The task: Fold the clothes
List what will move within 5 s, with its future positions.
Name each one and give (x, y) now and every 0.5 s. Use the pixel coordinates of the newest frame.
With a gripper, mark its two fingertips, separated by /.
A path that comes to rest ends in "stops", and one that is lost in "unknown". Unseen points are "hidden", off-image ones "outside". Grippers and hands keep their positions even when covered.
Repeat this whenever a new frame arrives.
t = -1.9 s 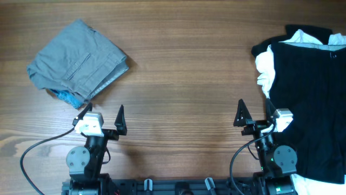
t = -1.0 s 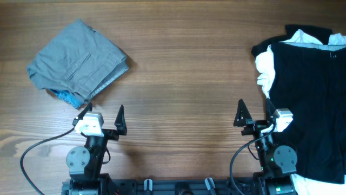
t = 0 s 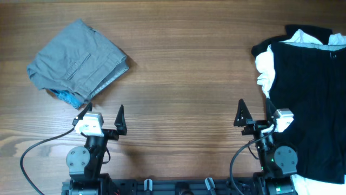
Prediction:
robot's left gripper: (92, 103)/(120, 106) (105, 101)/(133, 111) (86, 78)/(118, 84) (91, 58)/(121, 57) (96, 60)/(124, 59) (97, 63)/(124, 62) stops
robot's right gripper: (243, 98)/(267, 99) (242, 98)/(260, 99) (239, 77)/(263, 78) (219, 58)/(244, 63) (288, 37)/(307, 55) (278, 58)/(283, 62) (267, 60)/(278, 67) (258, 48)/(267, 52) (284, 58)/(287, 60) (272, 60)/(278, 64) (272, 62)/(281, 68)

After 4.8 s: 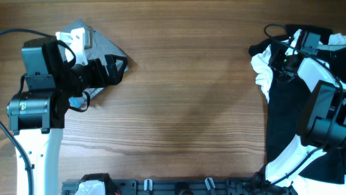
black shorts: (310, 111) (310, 111) (310, 111) (313, 107) (306, 91) (298, 84) (312, 87) (326, 92) (317, 90) (307, 84) (272, 83)
robot's left gripper: (98, 62)/(125, 60) (98, 62)/(125, 60) (98, 62)/(125, 60) (98, 63)/(125, 61) (98, 58)/(125, 55) (94, 50)/(121, 46) (94, 50)/(121, 46) (94, 50)/(121, 46) (94, 50)/(121, 46) (94, 50)/(121, 46) (92, 42)/(120, 40)
robot's right gripper: (272, 61)/(282, 67) (271, 62)/(280, 67) (276, 66)/(280, 69) (291, 57)/(292, 57) (324, 13)/(324, 13) (318, 13)/(318, 13) outside outside (334, 45)/(334, 45) (322, 59)/(323, 59) (287, 12)/(287, 12)

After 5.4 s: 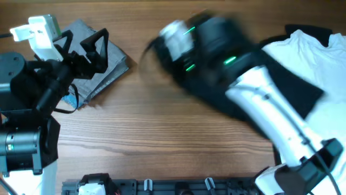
black shorts: (238, 81) (212, 94) (210, 93) (192, 73) (174, 52) (159, 35) (154, 31) (153, 31) (152, 31) (152, 30) (174, 30)
robot's left gripper: (71, 32)/(105, 32) (107, 43)/(133, 46) (157, 41)/(177, 46) (172, 55)/(185, 59) (179, 55)/(179, 55) (98, 3)/outside (113, 22)/(129, 20) (124, 70)/(144, 70) (116, 73)/(134, 74) (124, 73)/(136, 73) (164, 48)/(164, 48)
robot's right gripper: (155, 70)/(162, 66) (195, 41)/(214, 39) (212, 43)/(231, 45) (214, 48)/(233, 49) (215, 49)/(235, 51) (220, 49)/(240, 52) (208, 50)/(227, 53) (199, 49)/(216, 55) (204, 52)/(221, 58) (204, 53)/(221, 60) (230, 48)/(246, 57)

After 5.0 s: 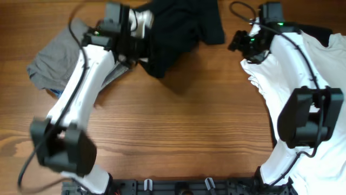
black shorts: (174, 30) (163, 51) (161, 54) (161, 53) (161, 53) (161, 53) (162, 53) (179, 56) (220, 64) (244, 69) (242, 69)
robot's left gripper: (164, 48)/(164, 48) (127, 17)/(127, 17) (127, 12)/(127, 12) (126, 12)/(126, 12) (126, 11)/(126, 11) (126, 10)/(126, 10) (127, 11)/(127, 11) (123, 9)/(125, 9) (117, 12)/(121, 12) (143, 48)/(162, 51) (211, 86)/(211, 86)
robot's right gripper: (230, 48)/(246, 57) (216, 50)/(233, 55) (190, 67)/(203, 67) (168, 84)/(183, 76) (154, 98)/(170, 89) (145, 100)/(163, 94) (147, 91)/(161, 89) (188, 79)/(188, 79) (302, 19)/(302, 20) (292, 37)/(293, 37) (291, 37)/(293, 38)

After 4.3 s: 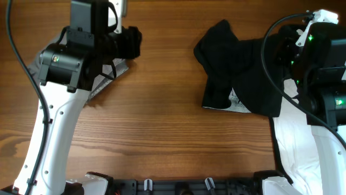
black shorts: (244, 69) (243, 69) (241, 69) (235, 68) (230, 70) (233, 72) (229, 71) (219, 70) (211, 68) (204, 68) (175, 70)
robot's left gripper: (123, 35)/(141, 37) (191, 65)/(196, 66) (216, 100)/(216, 100) (160, 42)/(162, 41) (166, 39)/(180, 35) (211, 74)/(211, 74) (185, 59)/(185, 59) (146, 5)/(151, 3) (180, 49)/(182, 49) (194, 84)/(194, 84) (135, 71)/(135, 71)
robot's right gripper: (291, 37)/(292, 37) (292, 37)/(293, 37) (287, 44)/(288, 45) (280, 49)/(294, 55) (279, 52)/(301, 61) (287, 52)/(310, 64) (286, 53)/(309, 65) (285, 55)/(308, 67) (279, 56)/(302, 67) (279, 58)/(302, 69) (269, 58)/(292, 68)

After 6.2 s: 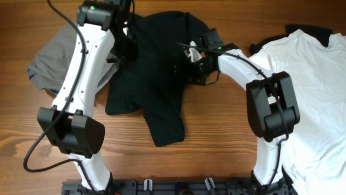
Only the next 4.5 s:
black shorts: (155, 73) (156, 63) (159, 56) (163, 55) (163, 55) (170, 57) (181, 59) (185, 60) stops
robot's left gripper: (120, 59)/(132, 58) (128, 92)/(138, 91) (129, 98)/(139, 97) (129, 98)/(140, 96) (130, 98)/(141, 96) (131, 97)/(143, 96) (132, 97)/(144, 96) (138, 96)/(155, 94) (153, 99)/(167, 97) (161, 102)/(161, 102)
robot's right gripper: (167, 76)/(184, 82) (178, 56)/(179, 56) (170, 44)/(195, 46) (216, 42)/(232, 47) (201, 51)/(215, 56) (202, 57)/(202, 58) (244, 52)/(249, 55) (248, 49)/(272, 60) (244, 51)/(268, 61) (244, 50)/(268, 60)

